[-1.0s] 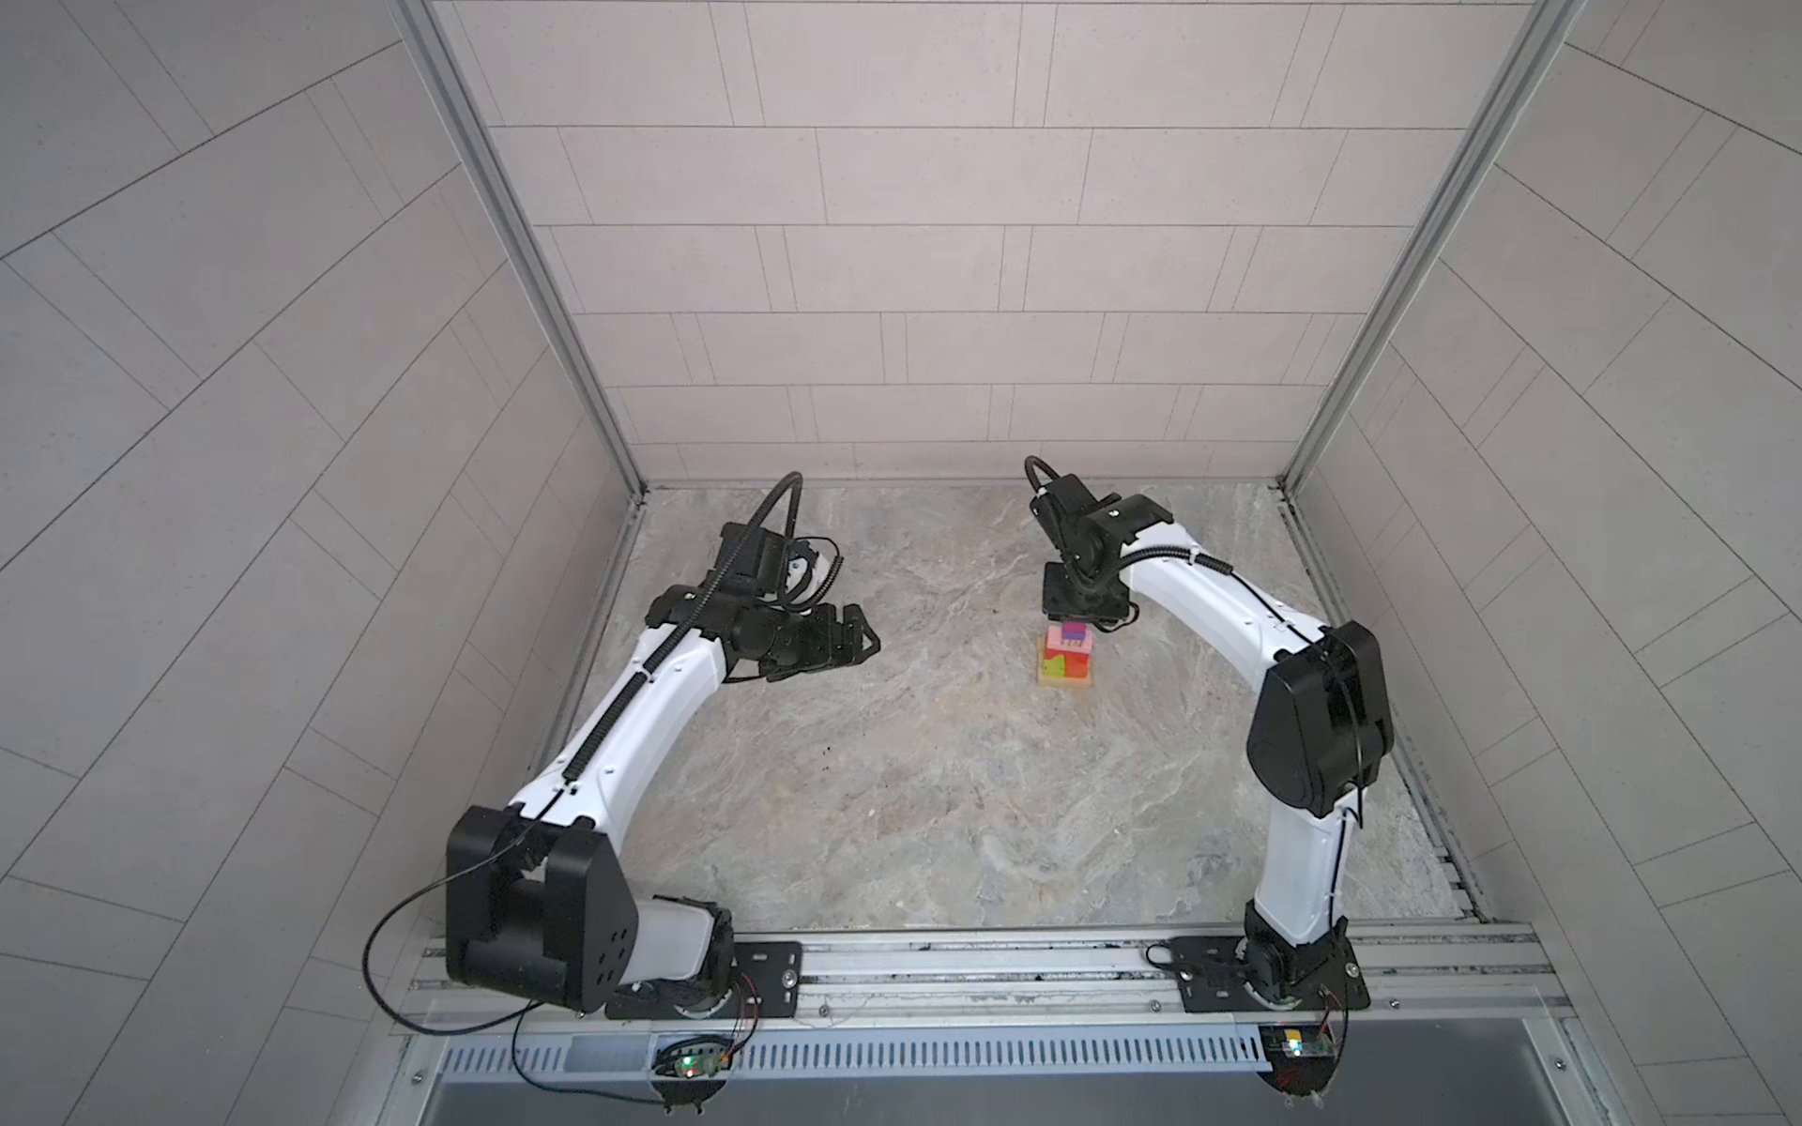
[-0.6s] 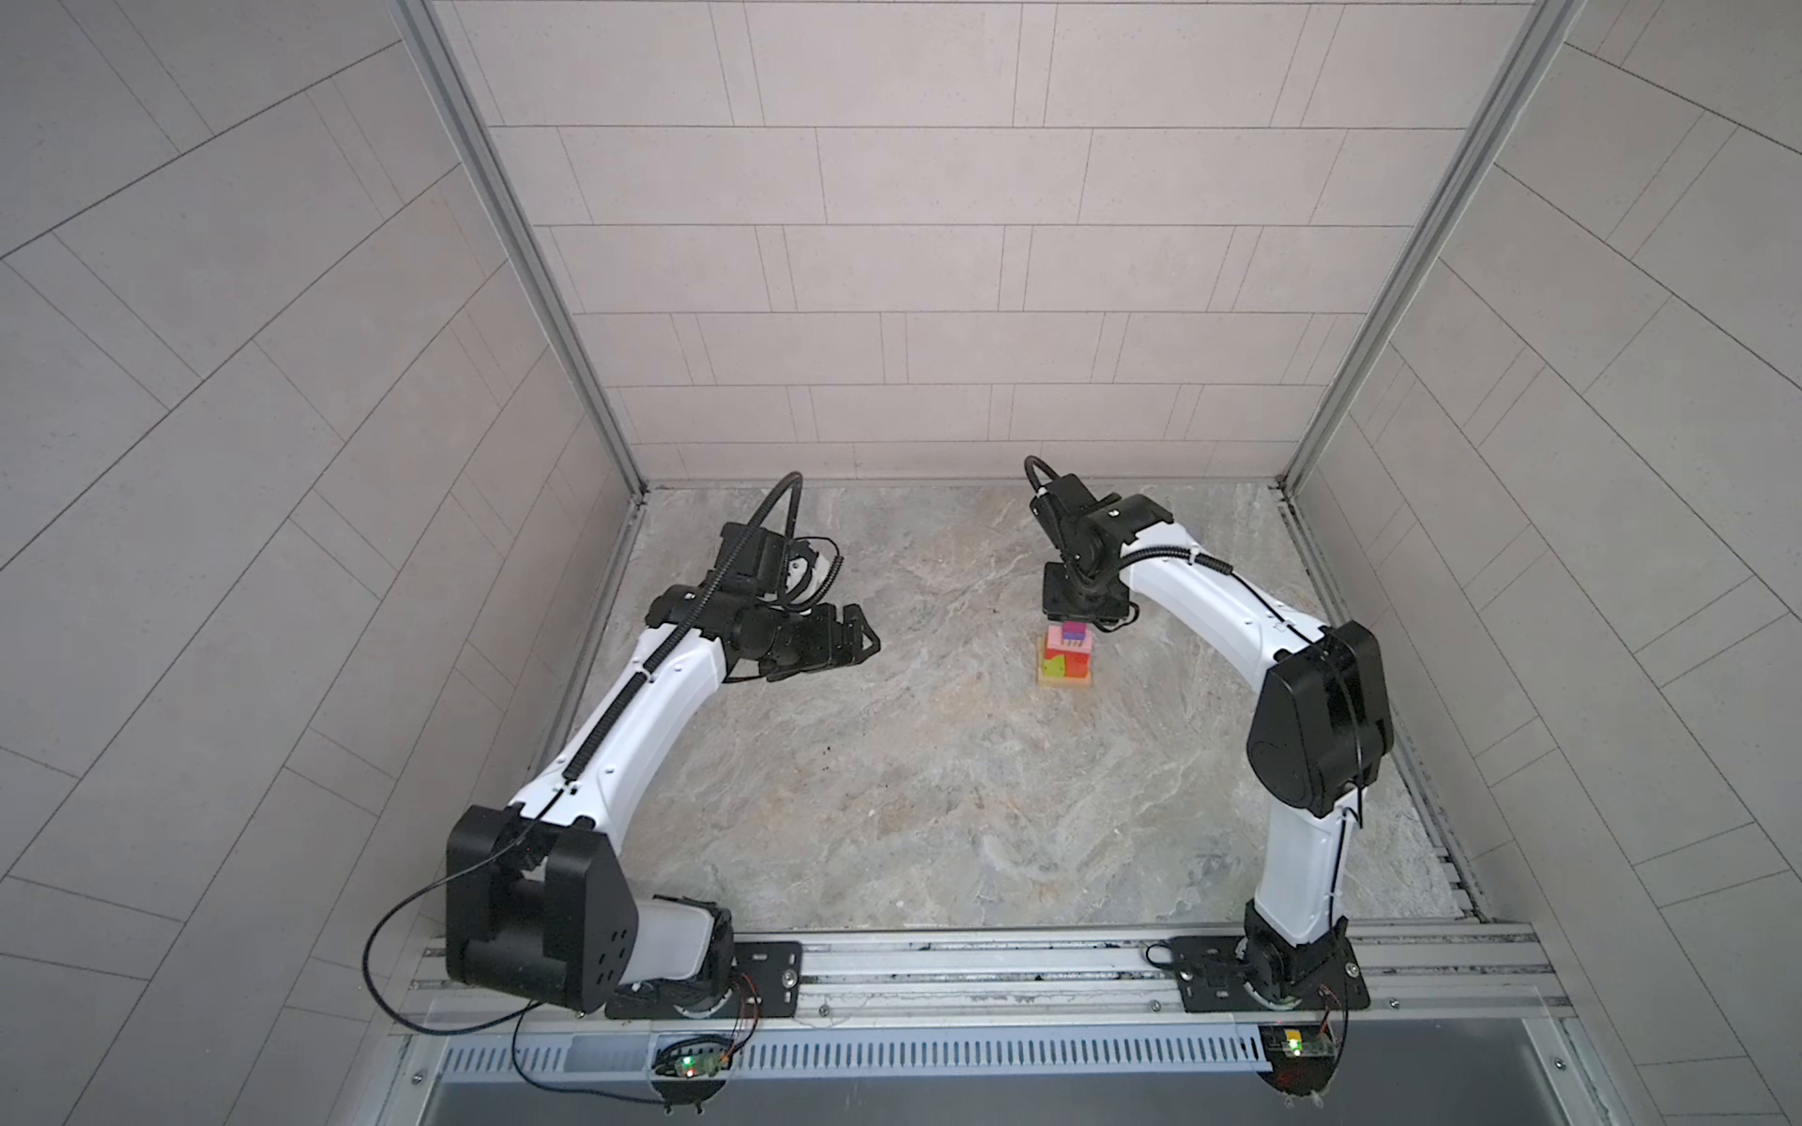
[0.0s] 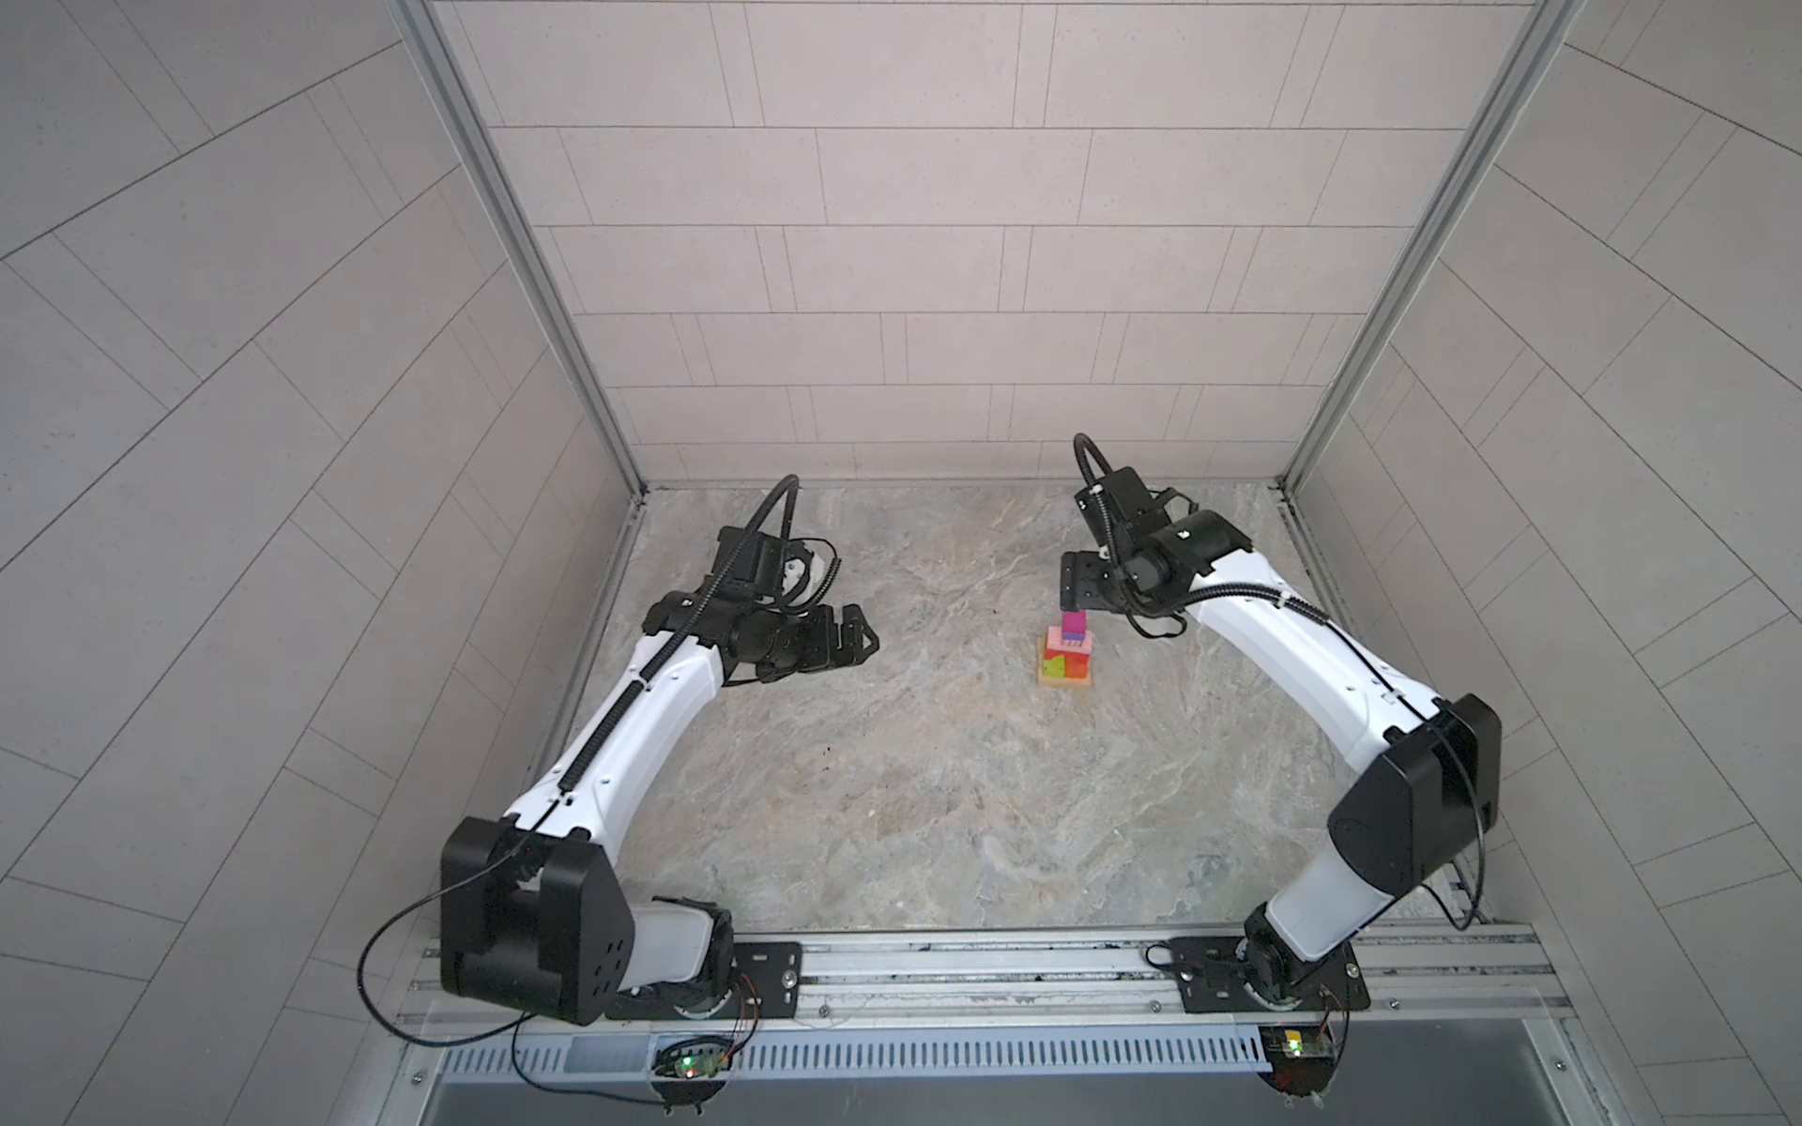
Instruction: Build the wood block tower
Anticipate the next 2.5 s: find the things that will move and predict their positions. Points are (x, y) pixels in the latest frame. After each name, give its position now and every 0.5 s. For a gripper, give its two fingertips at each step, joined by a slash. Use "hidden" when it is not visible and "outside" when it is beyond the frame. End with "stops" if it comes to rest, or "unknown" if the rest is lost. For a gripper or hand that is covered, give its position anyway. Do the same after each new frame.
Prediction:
left gripper: (876, 647)/(873, 636) (839, 640)/(836, 628) (785, 669)/(771, 654) (762, 677)/(739, 667) (770, 673)/(745, 664) (778, 668)/(751, 662)
right gripper: (1067, 605)/(1092, 600) (1120, 616)/(1135, 602) (1177, 656)/(1195, 643) (1187, 680)/(1213, 669) (1181, 676)/(1208, 666) (1175, 671)/(1203, 662)

